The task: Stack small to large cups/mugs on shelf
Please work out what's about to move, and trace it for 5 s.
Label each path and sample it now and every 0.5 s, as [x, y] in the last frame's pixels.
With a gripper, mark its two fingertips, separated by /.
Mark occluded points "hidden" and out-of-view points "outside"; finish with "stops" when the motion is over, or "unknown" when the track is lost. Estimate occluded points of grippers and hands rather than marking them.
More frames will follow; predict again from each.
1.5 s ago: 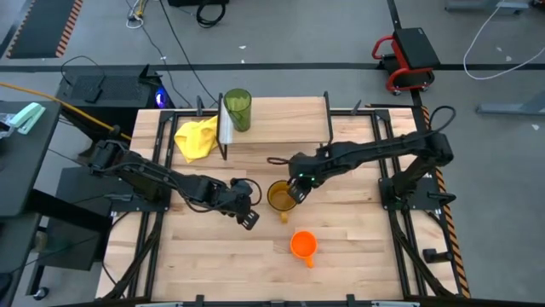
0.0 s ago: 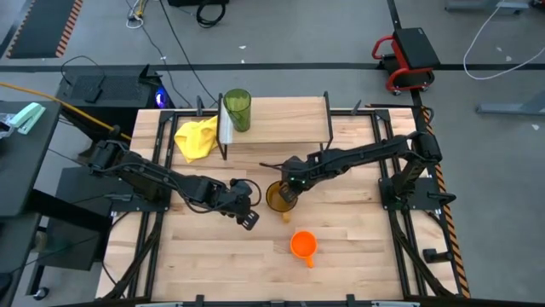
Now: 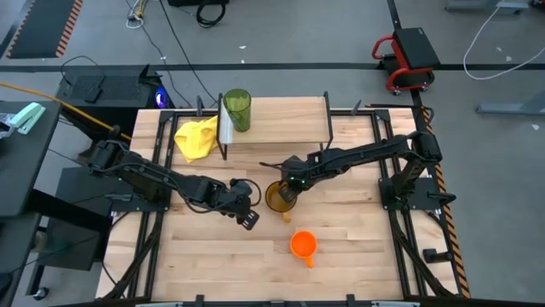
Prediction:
amber glass mug: [280, 199] [281, 199] [282, 199] [287, 178] [290, 148] [285, 125] [278, 118] stops
robot's right gripper: [290, 187]/[291, 187] [289, 188]/[289, 188] [292, 189]/[292, 189] [293, 170]/[294, 170] [302, 138]/[302, 137] [297, 114]/[297, 114] [288, 108]/[289, 108] [289, 107]/[289, 107] [285, 108]/[285, 108] [285, 106]/[287, 106] [287, 103]/[291, 103]

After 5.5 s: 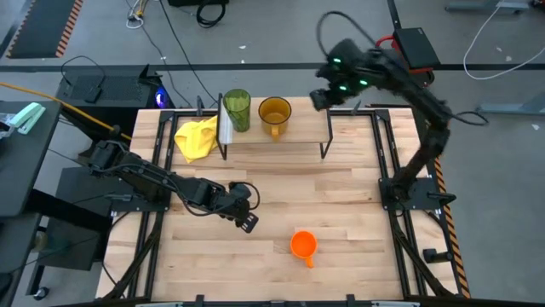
small orange mug: [303, 246] [303, 246] [303, 246] [303, 246] [303, 246] [303, 246] [302, 241] [300, 224] [300, 219] stops
robot's left gripper: [249, 215]/[250, 216] [250, 213]/[251, 214] [253, 214]/[253, 214] [255, 214]/[255, 214] [255, 230]/[256, 230] [269, 254]/[270, 254] [292, 251]/[293, 251] [294, 237]/[295, 238] [296, 235]/[296, 235] [285, 232]/[286, 232] [277, 227]/[278, 228]
robot's right gripper: [313, 107]/[317, 106] [361, 127]/[363, 124] [356, 163]/[359, 161] [343, 207]/[344, 206] [339, 236]/[342, 234] [329, 252]/[331, 250] [313, 250]/[314, 248] [306, 236]/[307, 235] [306, 234]/[306, 233] [326, 219]/[327, 218] [330, 215]/[331, 214]

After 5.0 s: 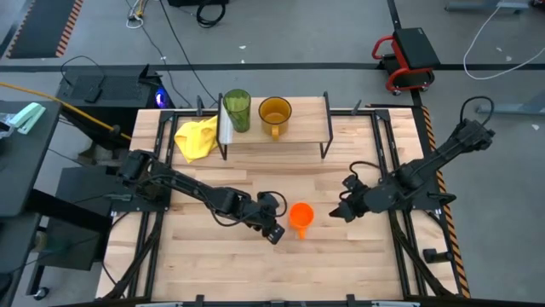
robot's right gripper: [330, 215]/[331, 214] [326, 207]/[327, 206] [321, 215]/[324, 213] [316, 211]/[320, 208] [312, 213]/[316, 210] [310, 214]/[314, 211] [309, 214]/[313, 211] [309, 209]/[313, 206] [309, 212]/[313, 209] [309, 211]/[311, 209] [310, 212]/[311, 212]

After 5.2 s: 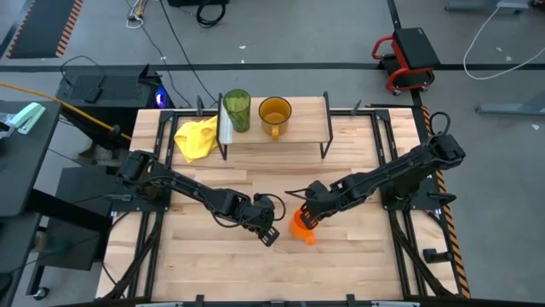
small orange mug: [303, 224] [308, 211] [313, 188] [317, 151] [314, 128] [312, 118] stops
robot's right gripper: [311, 213]/[311, 213] [315, 205]/[315, 205] [324, 178]/[324, 178] [329, 141]/[329, 141] [322, 116]/[322, 116] [323, 106]/[323, 106] [319, 108]/[319, 108] [319, 109]/[319, 109] [319, 110]/[319, 109] [318, 111]/[321, 110] [318, 108]/[323, 107]

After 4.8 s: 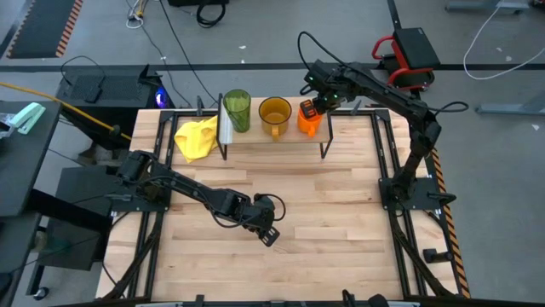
robot's left gripper: [270, 229]/[270, 229] [270, 229]/[270, 229] [270, 228]/[270, 229] [270, 229]/[270, 229] [272, 229]/[273, 230] [289, 219]/[289, 220] [265, 180]/[265, 181] [263, 179]/[264, 181] [263, 179]/[263, 181] [263, 179]/[264, 180] [262, 163]/[262, 165]
robot's right gripper: [318, 110]/[322, 108] [321, 105]/[326, 104] [332, 98]/[338, 97] [340, 110]/[344, 107] [347, 139]/[350, 135] [351, 151]/[351, 145] [358, 150]/[357, 144] [366, 166]/[360, 160] [341, 137]/[337, 132] [387, 128]/[377, 121] [414, 109]/[403, 102]

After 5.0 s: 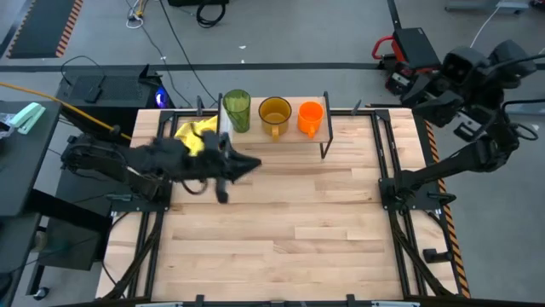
robot's left gripper: [262, 163]/[262, 165] [214, 121]/[214, 123] [191, 115]/[190, 116] [190, 119]/[190, 120] [188, 130]/[188, 131] [177, 131]/[177, 132] [176, 136]/[176, 137] [190, 147]/[190, 147] [204, 160]/[204, 161] [209, 166]/[210, 167] [208, 171]/[208, 172]
robot's right gripper: [414, 109]/[403, 102] [416, 122]/[407, 116] [432, 124]/[423, 118] [428, 138]/[419, 132] [443, 144]/[434, 137] [452, 141]/[445, 135] [433, 148]/[426, 142] [403, 160]/[396, 155] [378, 167]/[372, 163] [361, 173]/[357, 169] [362, 173]/[358, 168]

